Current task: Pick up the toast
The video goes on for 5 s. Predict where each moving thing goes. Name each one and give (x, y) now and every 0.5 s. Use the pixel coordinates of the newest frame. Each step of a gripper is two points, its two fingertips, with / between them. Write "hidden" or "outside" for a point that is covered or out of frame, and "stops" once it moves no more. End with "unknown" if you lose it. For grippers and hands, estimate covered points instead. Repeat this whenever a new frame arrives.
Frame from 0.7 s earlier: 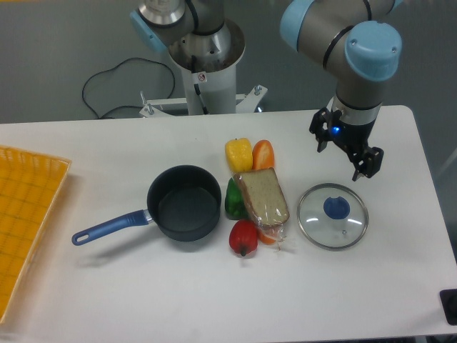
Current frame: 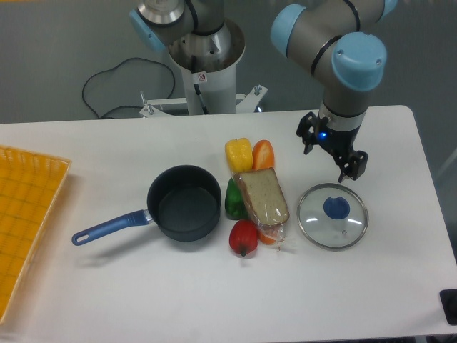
gripper: (337, 180)/(308, 153) (332, 177)/(293, 163) (311, 177)/(273, 166) (283, 165)/(247, 152) (267, 165)/(233, 152) (260, 174)/(226, 162) (259, 178)/(225, 166) (258, 180)/(225, 168) (260, 180)/(227, 168) (259, 182)/(226, 171) (257, 182)/(231, 173)

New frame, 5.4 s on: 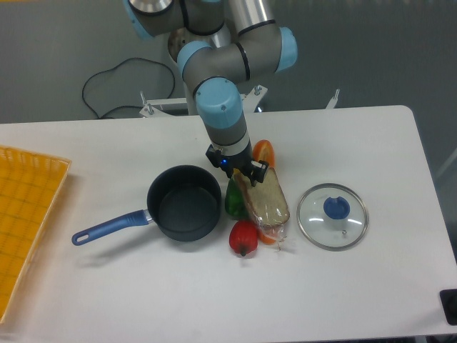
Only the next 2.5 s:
toast slice in clear plastic wrap: (263, 201) (266, 202) (264, 207) (271, 209) (277, 204) (280, 200)
gripper: (255, 183)/(232, 175) (248, 181)/(239, 178) (249, 182)/(244, 180) (256, 182)/(251, 180) (264, 175)/(259, 174) (268, 172)/(263, 169)

